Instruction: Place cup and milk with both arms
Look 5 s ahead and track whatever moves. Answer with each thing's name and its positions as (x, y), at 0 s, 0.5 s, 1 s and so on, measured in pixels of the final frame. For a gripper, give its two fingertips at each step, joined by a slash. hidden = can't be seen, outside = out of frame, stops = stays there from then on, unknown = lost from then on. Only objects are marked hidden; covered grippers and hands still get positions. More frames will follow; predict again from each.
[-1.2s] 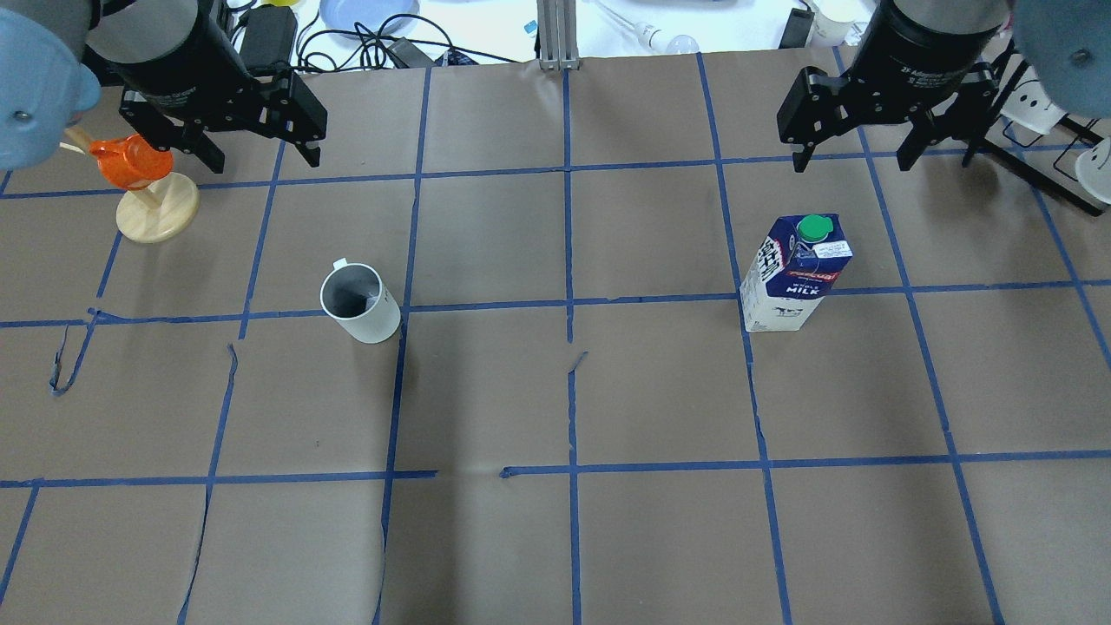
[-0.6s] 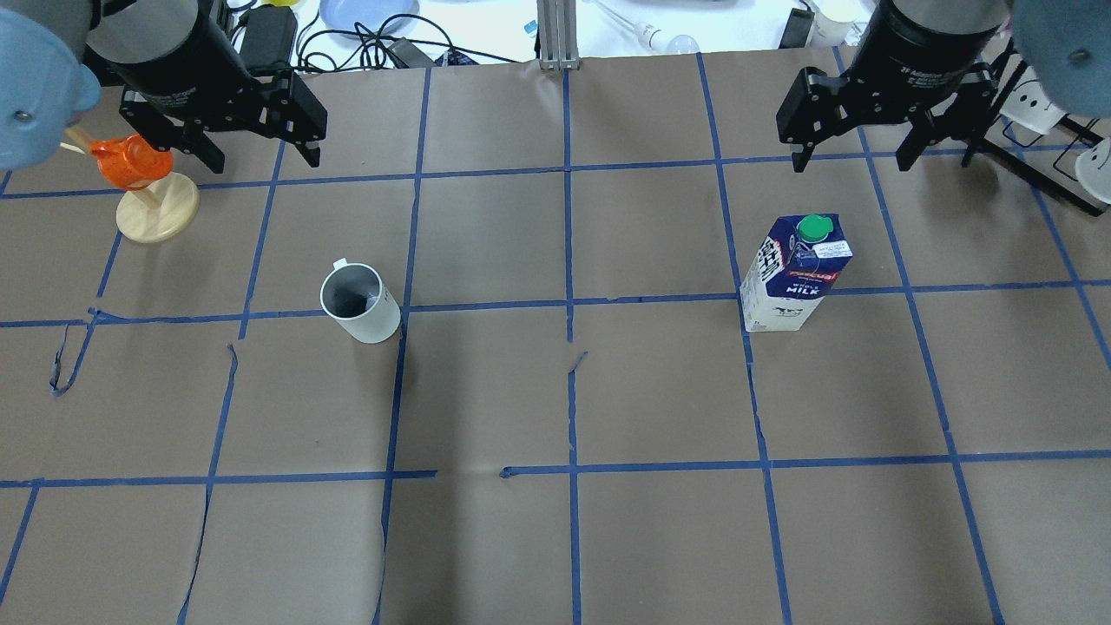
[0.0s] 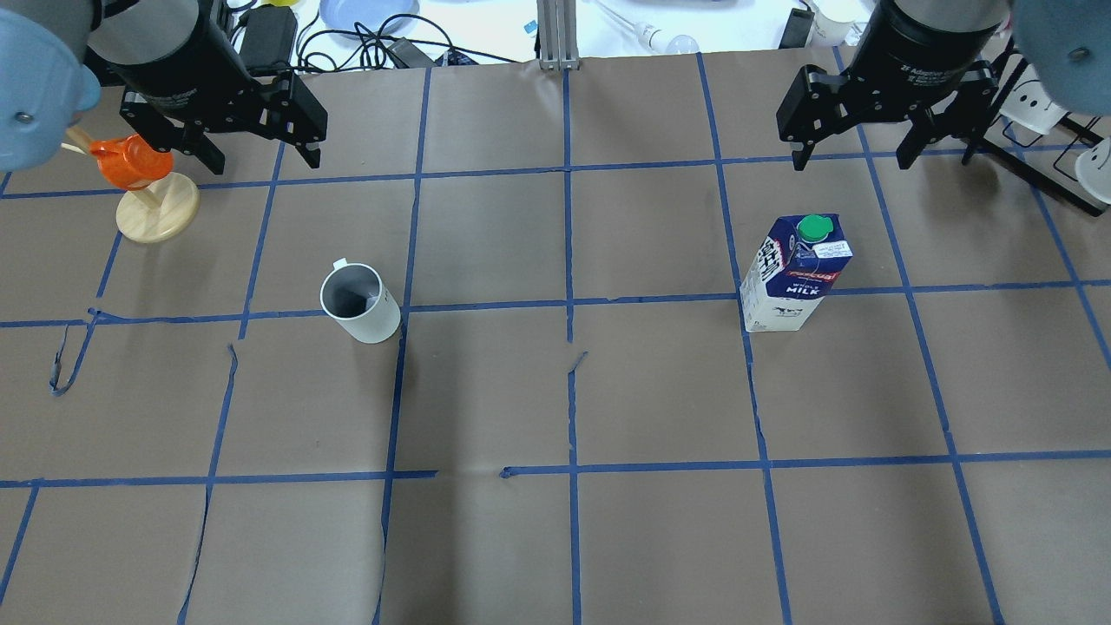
white mug: (359, 302) (359, 302) (359, 302) (359, 302) (359, 302) (359, 302) (364, 299) (404, 281) (470, 275) (543, 289) (553, 295)
robot's left gripper: (225, 167)/(313, 160) (229, 174)/(316, 167) (233, 177)/(319, 170) (253, 221)/(329, 215) (265, 274)/(332, 269) (293, 292)/(354, 284) (326, 300)/(345, 298) (350, 277)/(353, 276) (462, 273)/(465, 272) (524, 289)/(527, 289) (515, 296)/(533, 292)
robot's right gripper: (800, 163)/(896, 163) (799, 163)/(895, 163) (800, 159)/(896, 159) (797, 162)/(891, 161) (777, 184)/(858, 183) (768, 204)/(844, 201) (775, 230)/(848, 228) (774, 247)/(845, 245) (783, 251)/(831, 250) (786, 247)/(827, 247) (784, 230)/(826, 229)

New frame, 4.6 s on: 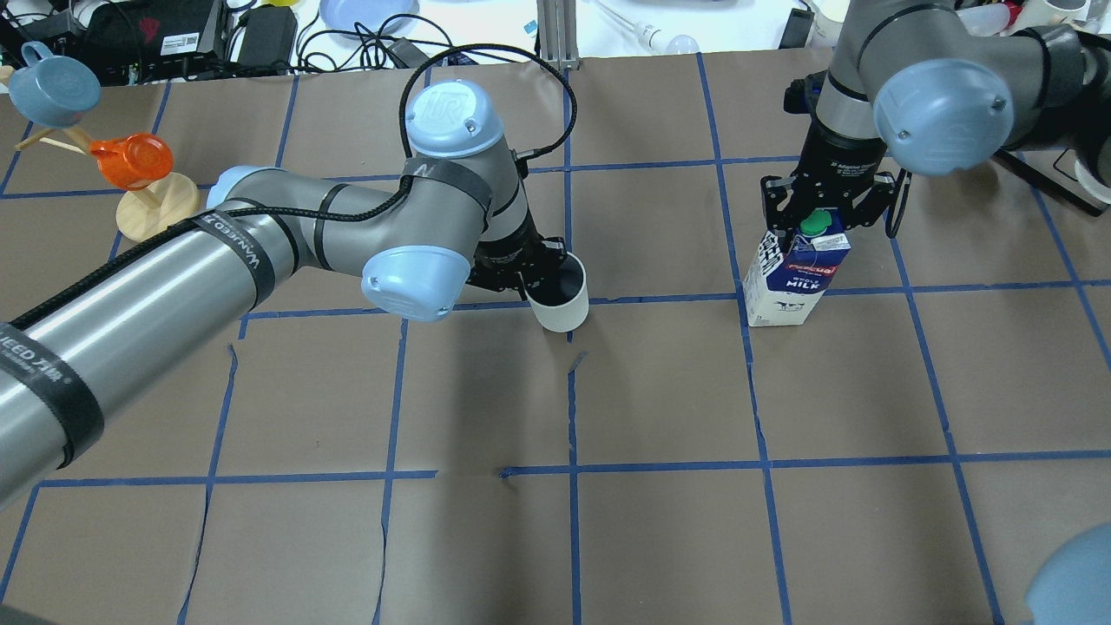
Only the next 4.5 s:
blue and white milk carton: (795, 267) (775, 257) (719, 264) (661, 275) (634, 274) (627, 271) stops
robot's left gripper: (526, 292)/(528, 291) (512, 293)/(530, 289) (395, 247)/(462, 236) (285, 203)/(359, 194) (256, 178)/(337, 167) stops
robot's right gripper: (787, 244)/(828, 244) (780, 229)/(822, 229) (708, 238)/(749, 239) (643, 255)/(685, 259) (616, 250)/(657, 254) (612, 246)/(654, 251) (599, 228)/(670, 235) (617, 187)/(704, 194) (689, 171)/(782, 169) (788, 146)/(884, 143)

